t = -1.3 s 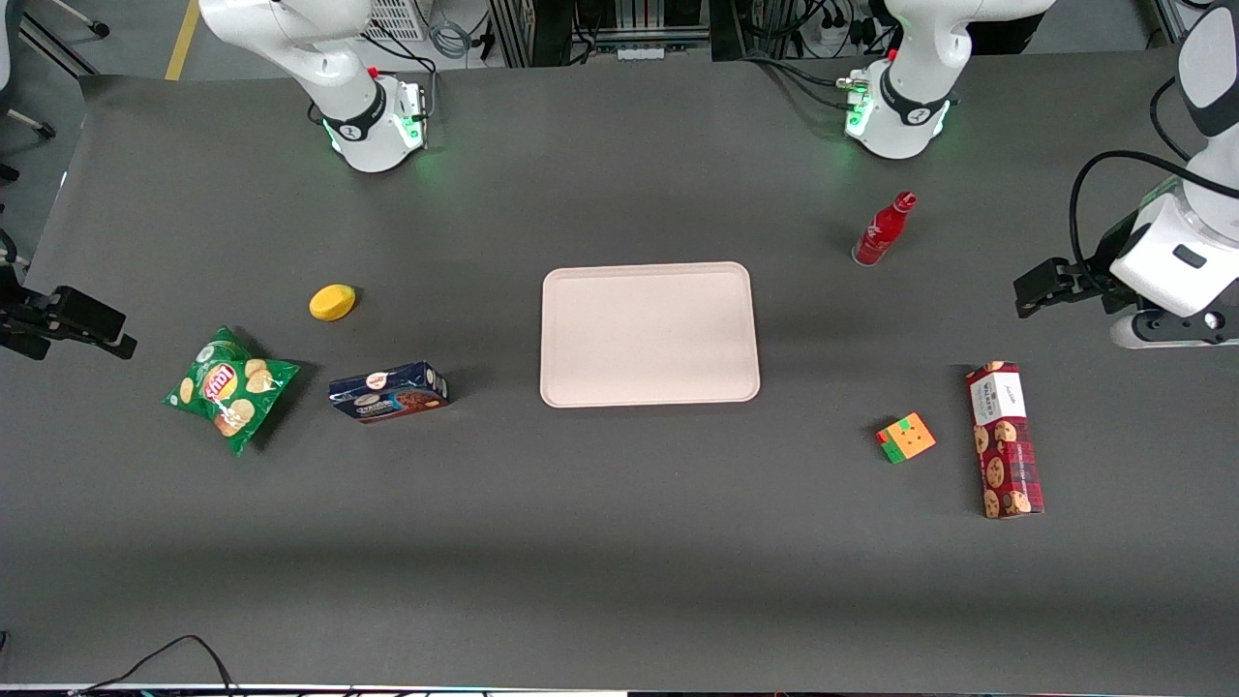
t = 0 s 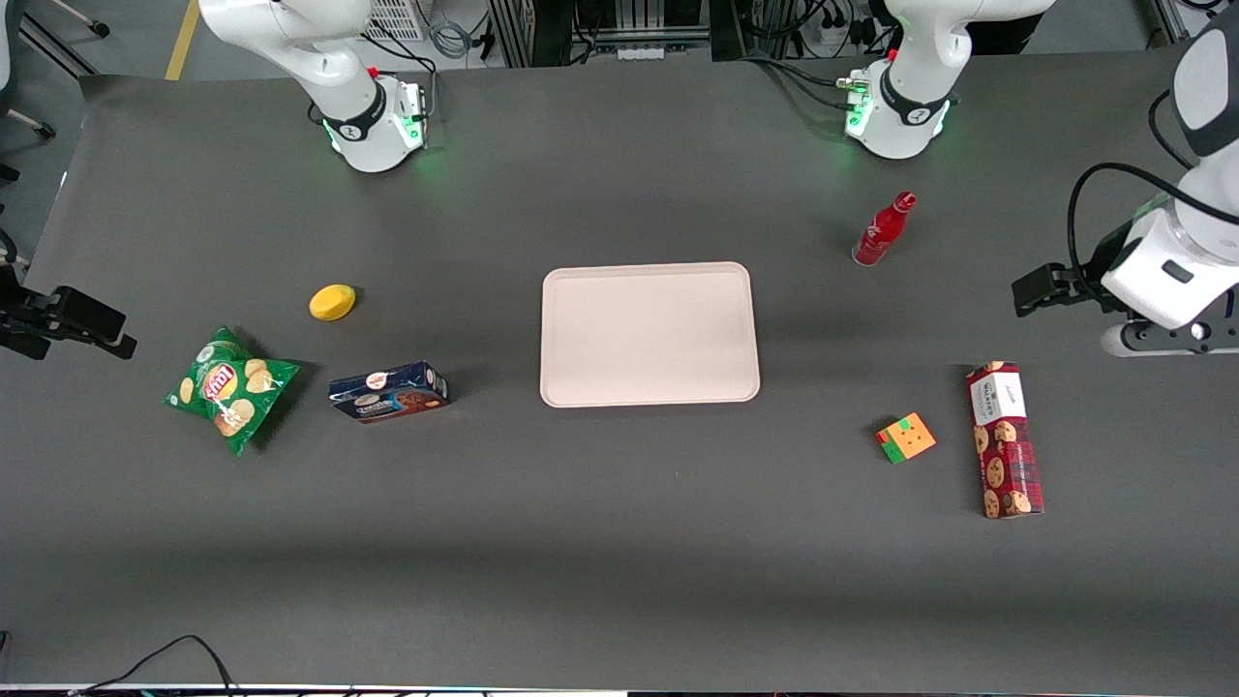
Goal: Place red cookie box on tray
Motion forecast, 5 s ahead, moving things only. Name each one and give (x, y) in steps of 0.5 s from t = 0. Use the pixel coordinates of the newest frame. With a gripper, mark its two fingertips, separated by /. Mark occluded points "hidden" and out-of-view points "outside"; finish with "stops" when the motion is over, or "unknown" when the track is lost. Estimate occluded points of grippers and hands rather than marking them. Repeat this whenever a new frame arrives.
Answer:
red cookie box: (1005, 440) (1005, 440) (1005, 440) (1005, 440) (1005, 440) (1003, 441) (1004, 437) (1090, 390) (1043, 356) (912, 319) (774, 293)
gripper: (1019, 311)/(1098, 307) (1053, 369)/(1129, 371) (1006, 426)/(1071, 434) (986, 450)/(1046, 459) (973, 450)/(1030, 458) (977, 451)/(1015, 456) (986, 450)/(1003, 452) (1067, 413)/(1087, 417) (1065, 377)/(1086, 379) (884, 340)/(904, 340) (755, 313)/(774, 312)

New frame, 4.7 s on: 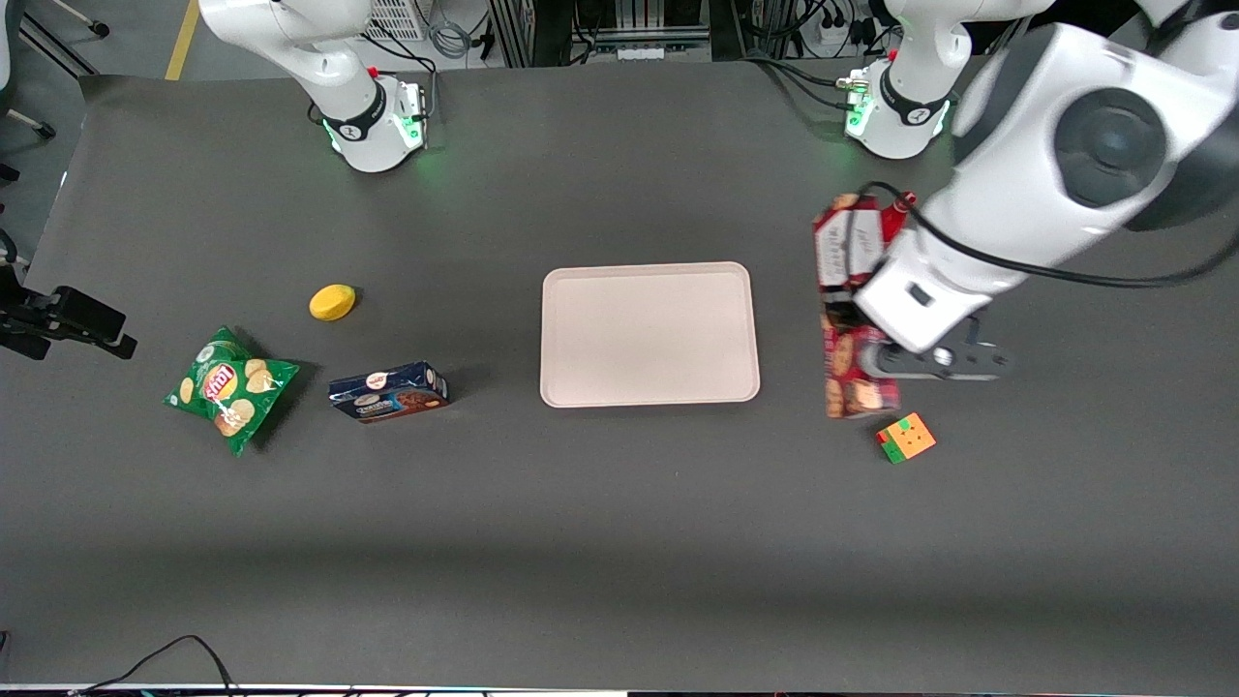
red cookie box: (858, 306) (736, 287) (736, 296) (736, 304) (734, 312) (729, 319) stops
gripper: (836, 328)/(855, 329) (723, 306)/(741, 305) (708, 312)/(723, 312) (718, 309)/(732, 309) (718, 328)/(732, 326) (712, 338)/(726, 337) (712, 341)/(728, 340) (699, 342)/(748, 340) (705, 350)/(759, 346) (756, 328)/(826, 329) (943, 317)/(1028, 321)

